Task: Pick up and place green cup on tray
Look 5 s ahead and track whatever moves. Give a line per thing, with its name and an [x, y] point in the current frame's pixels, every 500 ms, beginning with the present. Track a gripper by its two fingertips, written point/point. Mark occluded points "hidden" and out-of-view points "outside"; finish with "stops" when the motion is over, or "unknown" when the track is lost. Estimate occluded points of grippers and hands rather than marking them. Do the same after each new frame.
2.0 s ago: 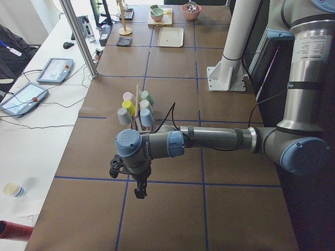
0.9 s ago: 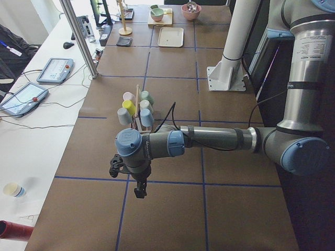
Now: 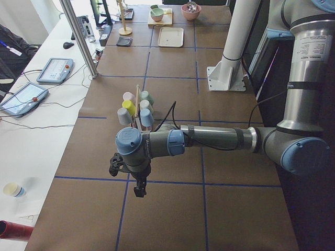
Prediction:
robot's right gripper: [163, 5]/[163, 1] [162, 11]/[163, 7] [167, 20]/[168, 16] [171, 26]/[172, 21] [173, 29]/[174, 25] [175, 31]/[175, 26] [175, 31]/[175, 28] [175, 30]/[175, 29] [174, 30]/[174, 29] [174, 29]/[174, 29] [172, 27]/[172, 27]

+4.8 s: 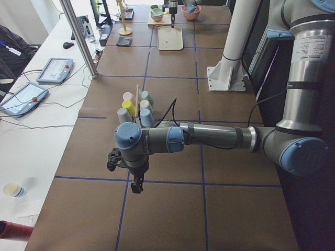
cream tray: [170, 38] [165, 37] [159, 36] [157, 48] [161, 64] [166, 73] [167, 75] [167, 77] stops
robot's left gripper: [141, 190]/[146, 170] [141, 189]/[146, 170] [141, 189]/[146, 170] [141, 189]/[146, 169] [141, 189]/[146, 169] [141, 188]/[146, 169] [140, 188]/[145, 169] [132, 168]/[140, 151] [132, 132]/[144, 119] [136, 110]/[150, 101] [141, 96]/[156, 93]
robot's right gripper: [173, 29]/[173, 28] [171, 26]/[171, 26] [165, 26]/[165, 26] [162, 39]/[162, 39] [169, 56]/[169, 56] [173, 62]/[173, 62] [173, 63]/[173, 62] [169, 59]/[171, 56] [164, 50]/[166, 47] [157, 41]/[160, 37] [155, 32]/[157, 27]

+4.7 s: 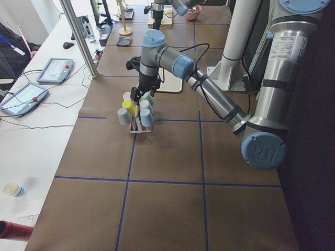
robot's left gripper: [137, 104]/[151, 97] [142, 90]/[157, 90] [139, 78]/[154, 86] [143, 73]/[155, 84] [148, 75]/[157, 85] [150, 80]/[158, 89] [152, 83]/[159, 91] [153, 88]/[160, 96] [149, 91]/[156, 99] [145, 92]/[152, 100] [144, 94]/[151, 102]
robot's right gripper: [155, 37]/[158, 33] [155, 30]/[157, 25] stops

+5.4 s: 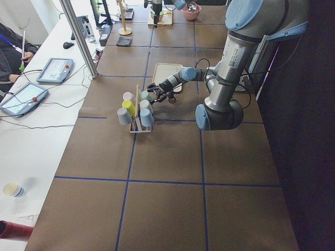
green cup: [147, 98] [147, 98] [146, 97] [145, 96] [144, 94] [143, 93] [143, 92] [144, 90] [145, 87] [149, 78] [154, 69]
robot's left gripper: [144, 95]/[150, 103] [143, 97]/[149, 104] [142, 97]/[148, 105] [141, 97]/[146, 103] [140, 94]/[145, 100] [140, 93]/[145, 100] [140, 92]/[145, 98] [140, 91]/[145, 97] [141, 86]/[146, 93] [139, 76]/[144, 84] [145, 66]/[152, 75]

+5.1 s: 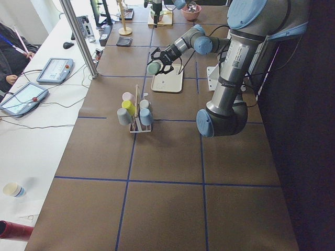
green cup: [154, 67] [158, 64] [161, 61] [163, 64] [163, 69] [164, 69] [165, 69] [165, 70] stops
robot's left gripper: [147, 66]/[154, 75] [155, 67]/[163, 72] [157, 62]/[165, 63] [158, 64]/[165, 62] [159, 71]/[166, 67] [162, 73]/[169, 68] [163, 72]/[169, 68] stops

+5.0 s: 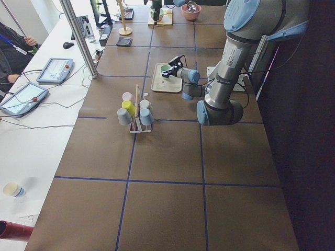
robot's left gripper: [162, 72]/[170, 66] [161, 62]/[169, 56] [155, 49]/[164, 43] [138, 57]/[148, 49] [117, 91]/[129, 80] [117, 133]/[128, 119] [130, 153]/[138, 137] [147, 170]/[153, 152] [157, 176]/[160, 157] [153, 183]/[158, 165] [150, 186]/[155, 167]
robot's right gripper: [156, 26]/[158, 21] [156, 26]/[157, 21] [155, 24]/[157, 19] [154, 20]/[156, 16] [153, 13]/[155, 9] [154, 7]/[155, 3] [156, 1]/outside [160, 2]/outside stops

